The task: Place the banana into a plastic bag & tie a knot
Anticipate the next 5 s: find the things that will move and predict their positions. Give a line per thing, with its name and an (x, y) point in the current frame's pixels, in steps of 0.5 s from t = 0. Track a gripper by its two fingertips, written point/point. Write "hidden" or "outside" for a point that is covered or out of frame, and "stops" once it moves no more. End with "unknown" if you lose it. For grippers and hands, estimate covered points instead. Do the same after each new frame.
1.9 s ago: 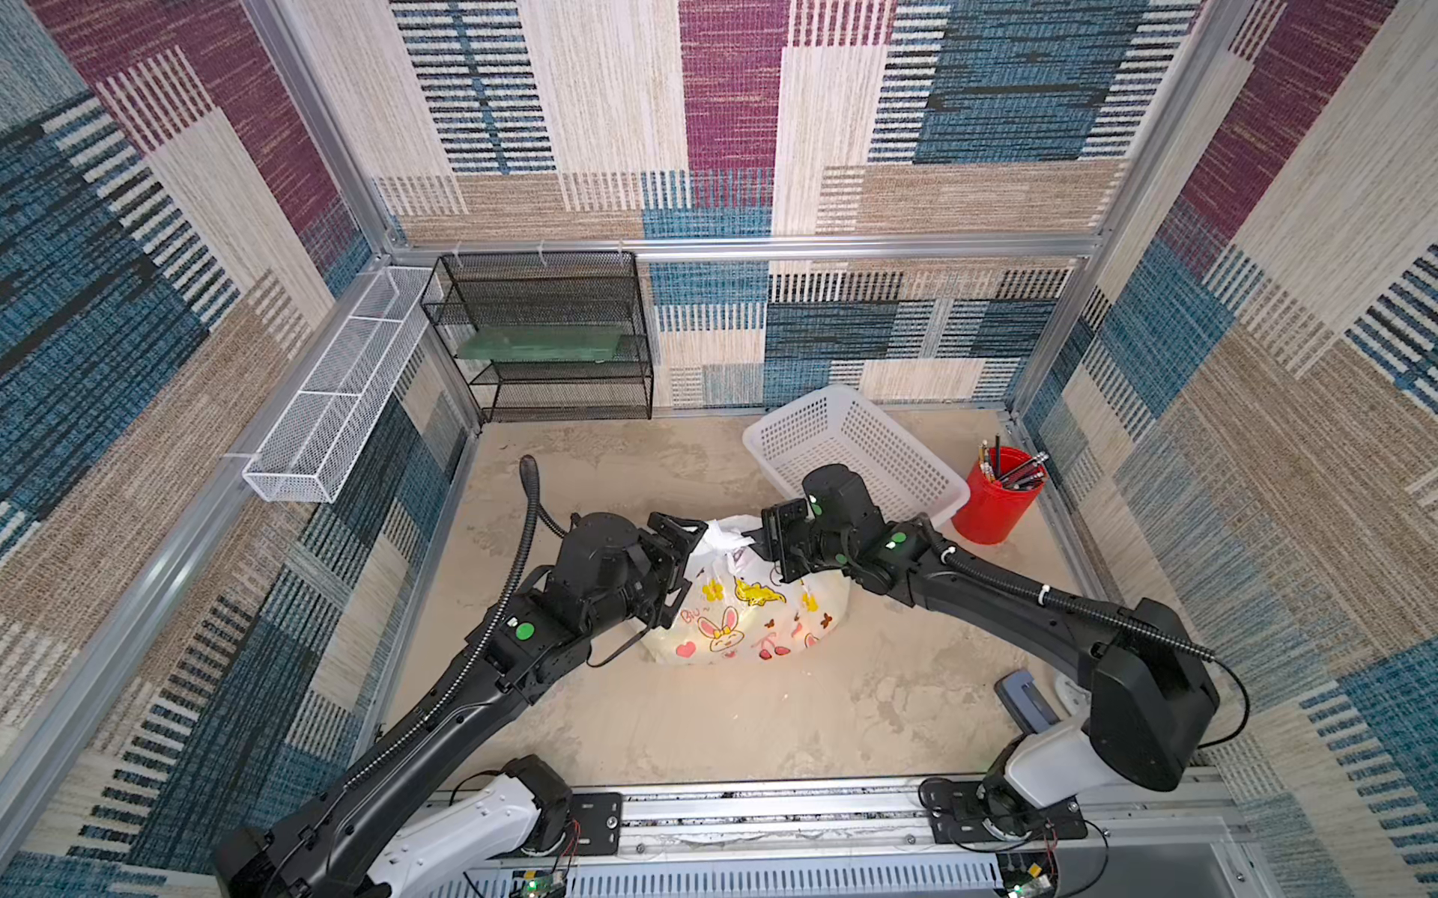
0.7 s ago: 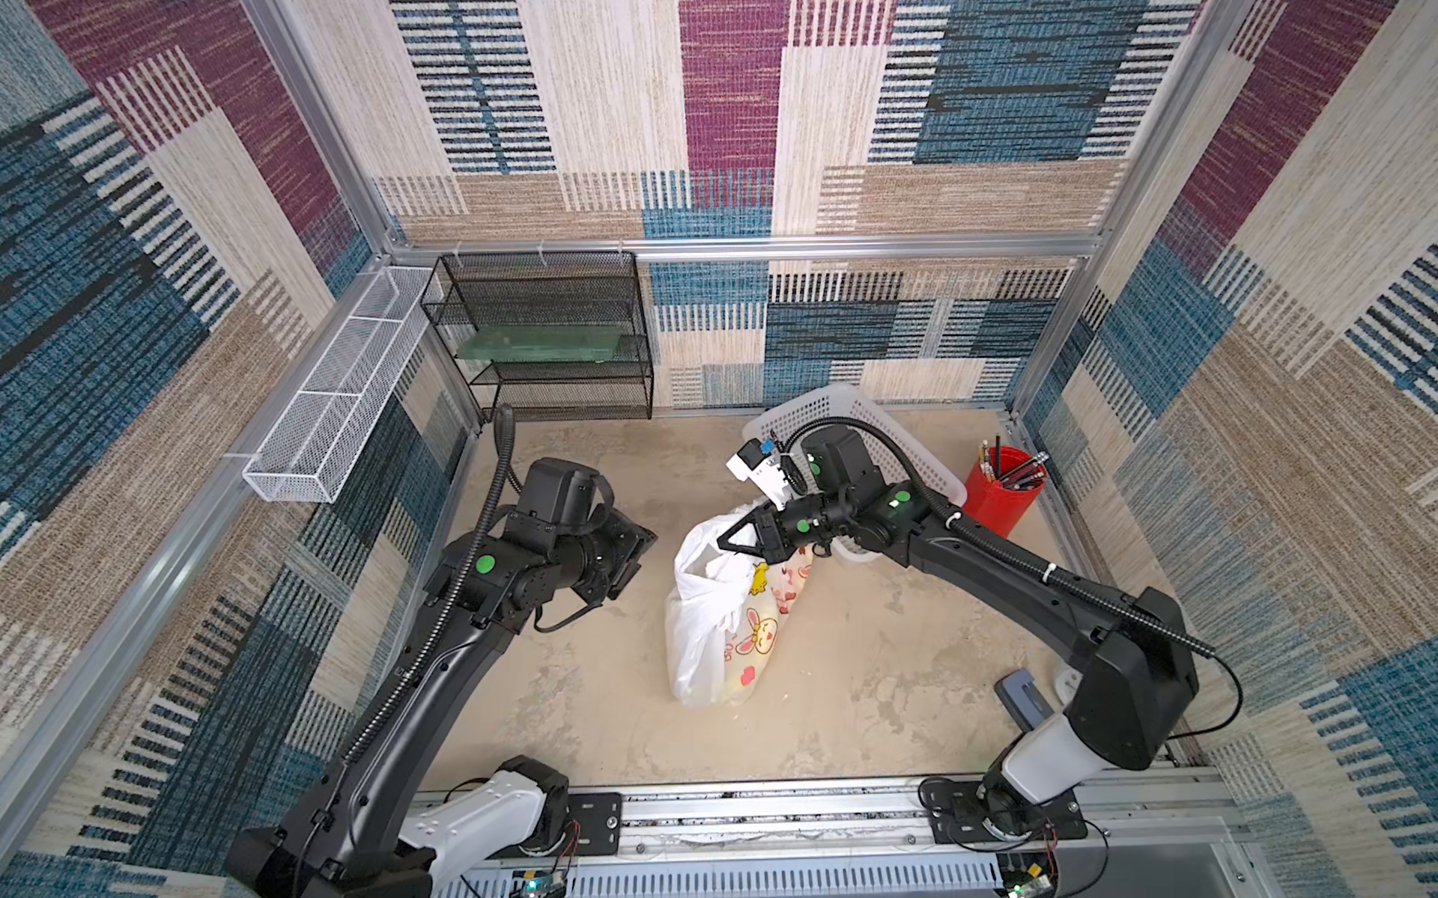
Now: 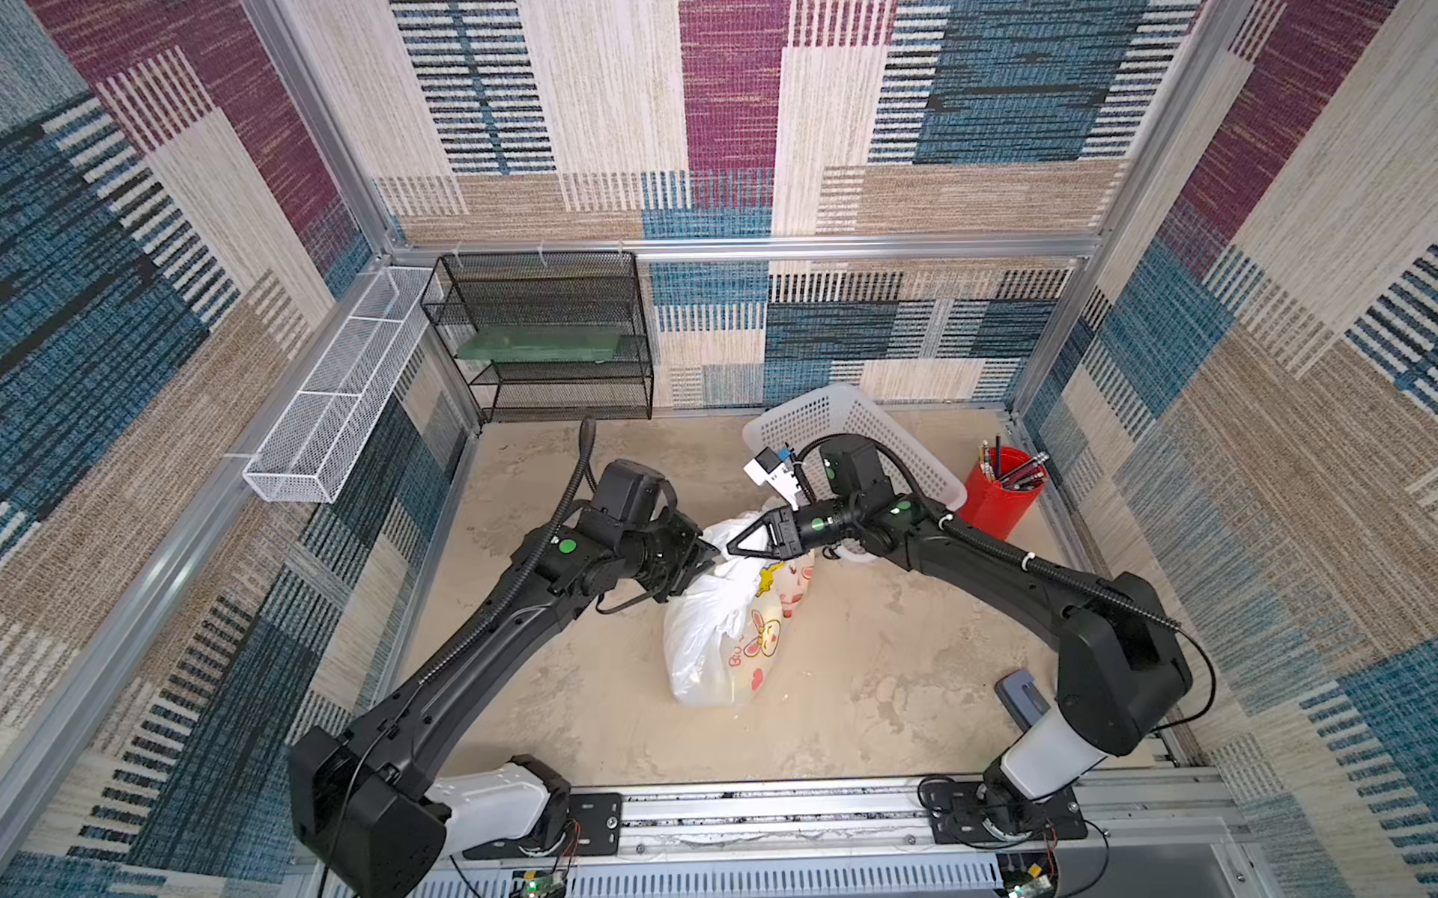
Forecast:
white printed plastic bag: (733, 608) (730, 614) (728, 617) (728, 617) (730, 612) (727, 611) (724, 612) (728, 614) (734, 615) (738, 608) (719, 567)
robot's left gripper: (713, 560)/(718, 550) (714, 560)/(722, 545) (719, 565)/(725, 550) (719, 555)/(720, 554) (712, 546)/(713, 545) (713, 550)/(713, 549) (714, 549)/(714, 548) (707, 538)/(707, 537) (688, 516)/(689, 516) (677, 507)/(678, 507) (641, 455)/(641, 454)
robot's right gripper: (727, 549)/(728, 549) (726, 559)/(726, 559) (721, 563)/(721, 564) (716, 562)/(716, 562) (723, 552)/(727, 552) (745, 579)/(756, 577) (720, 617)/(734, 611) (739, 616)/(740, 616) (756, 621)/(757, 621) (774, 625)/(775, 624) (786, 591)/(787, 591)

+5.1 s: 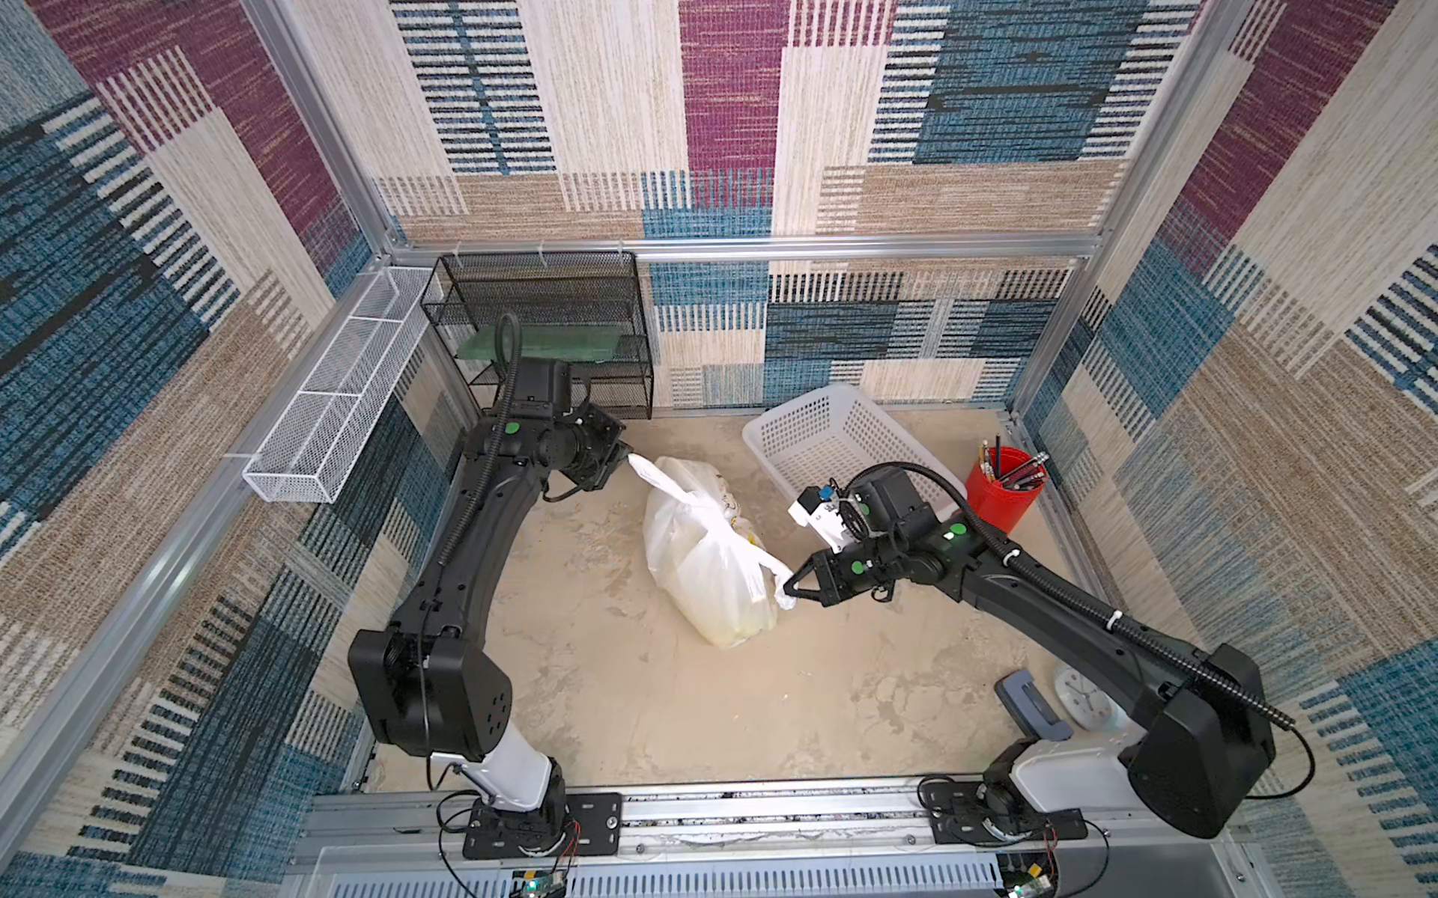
robot's left gripper: (628, 447)/(629, 447) (591, 422)/(591, 421) (608, 441)/(609, 441) (603, 463)/(604, 462) (508, 548)/(574, 533) (516, 604)/(580, 598) (518, 571)/(574, 563) (546, 550)/(600, 547) (551, 539)/(604, 538) stops
robot's right gripper: (787, 591)/(788, 591) (816, 621)/(817, 620) (797, 593)/(822, 586) (832, 512)/(878, 513) (941, 490)/(999, 511) (960, 546)/(1021, 562) (957, 532)/(1016, 543) (931, 515)/(987, 520) stops

